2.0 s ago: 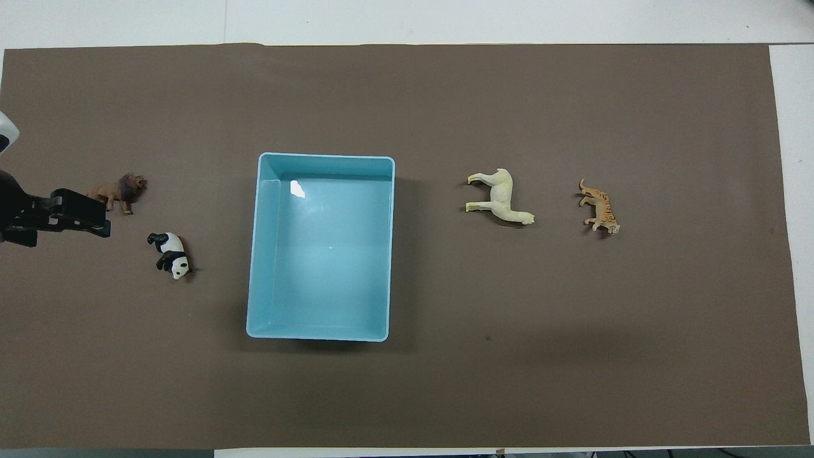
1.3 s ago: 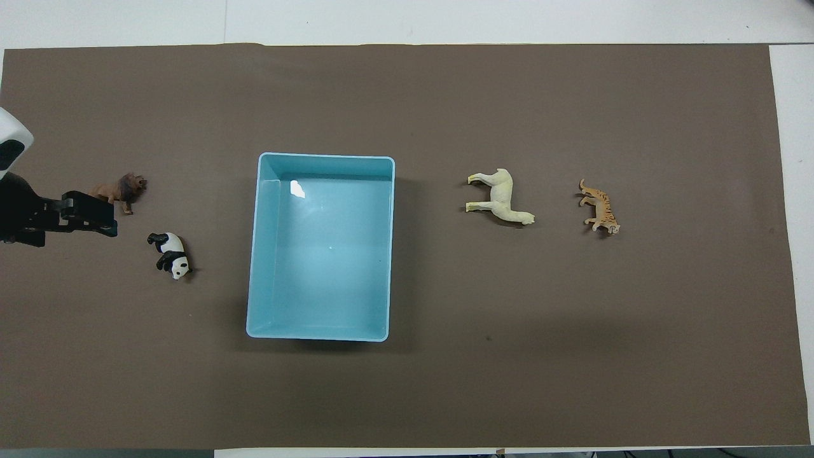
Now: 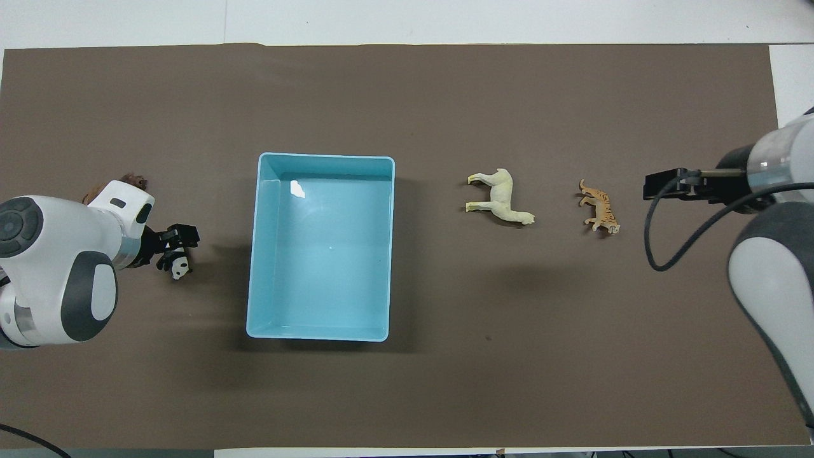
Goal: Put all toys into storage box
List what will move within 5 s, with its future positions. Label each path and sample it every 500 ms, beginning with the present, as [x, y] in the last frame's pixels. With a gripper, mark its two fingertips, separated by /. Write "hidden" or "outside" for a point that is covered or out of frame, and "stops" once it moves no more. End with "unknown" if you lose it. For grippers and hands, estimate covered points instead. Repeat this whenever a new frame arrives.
panda toy: [170, 254] [170, 254] [171, 254] [174, 249] [193, 232] [285, 239] [299, 275] stops
cream llama toy: [500, 198] [500, 198] [500, 198] [500, 198] [500, 198] [502, 197] [504, 196] [494, 192] [384, 229] hidden hidden
robot's left gripper: [191, 240]/[147, 257] [194, 240]/[152, 257] [193, 245]/[159, 259] [187, 247]/[167, 255] [200, 219]/[178, 231] [298, 226]/[280, 242] [300, 211]/[267, 249] [161, 180]/[147, 231] [96, 169]/[105, 217] [108, 181]/[119, 222] [112, 183]/[121, 217]
robot's right gripper: [708, 196]/[647, 192] [600, 189]/[548, 185] [549, 191]/[502, 187] [530, 197]/[486, 195] [528, 198]/[485, 197] [514, 192]/[494, 191] [515, 194]/[496, 194] [525, 183]/[502, 182] [406, 223]/[381, 220] [354, 233]/[332, 230] [361, 242]/[323, 234]

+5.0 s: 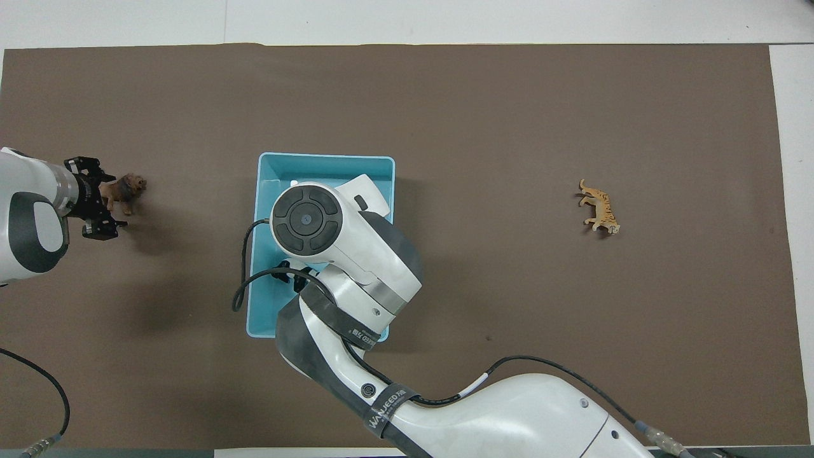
brown lion toy: [118, 193] [120, 197] [164, 201] [262, 214] [295, 228] [308, 233] stops
orange tiger toy: [599, 209] [599, 209] [599, 209] [599, 209] [599, 209] [599, 209] [599, 209] [599, 209] [534, 192] [391, 207] [315, 229]
robot's left gripper: [111, 183]/[121, 218] [117, 191]/[120, 208] [151, 179]/[151, 198] [269, 205]/[267, 226] [304, 212]/[302, 246] [230, 185]/[212, 238] [149, 179]/[110, 225] [117, 218]/[54, 232] [118, 237]/[54, 241] [120, 233]/[58, 234] [120, 226]/[57, 227]
robot's right gripper: [360, 242]/[323, 234] [432, 203]/[377, 191] [597, 146]/[538, 139] [655, 172]/[605, 168] [633, 204]/[587, 202] [628, 207]/[583, 212] [624, 209]/[581, 214] [605, 210]/[590, 212] [583, 187]/[565, 188] [404, 195]/[385, 193] [330, 239]/[309, 237]

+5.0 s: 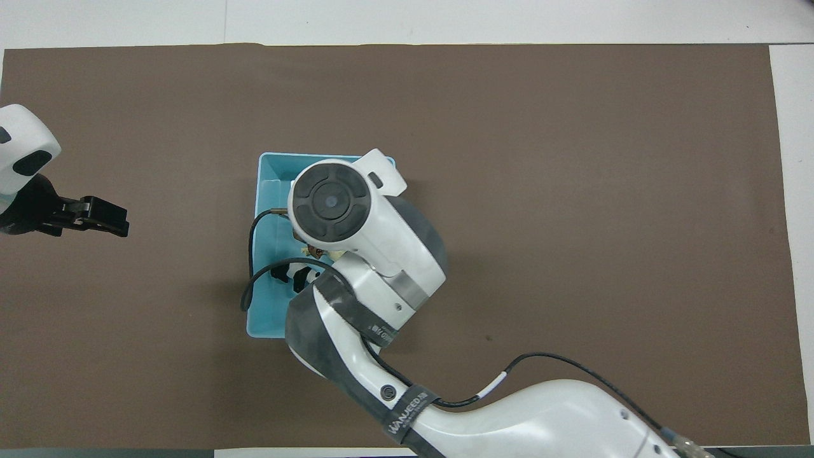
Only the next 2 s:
robot's left gripper: [120, 227]/[57, 227] [117, 224]/[54, 225] [114, 219]/[50, 219] [102, 204]/[36, 204] [102, 198]/[34, 198]
robot's right gripper: [329, 239]/[309, 237] [373, 218]/[323, 207] [540, 124]/[479, 114] [747, 108]/[677, 109] outside/[754, 161]

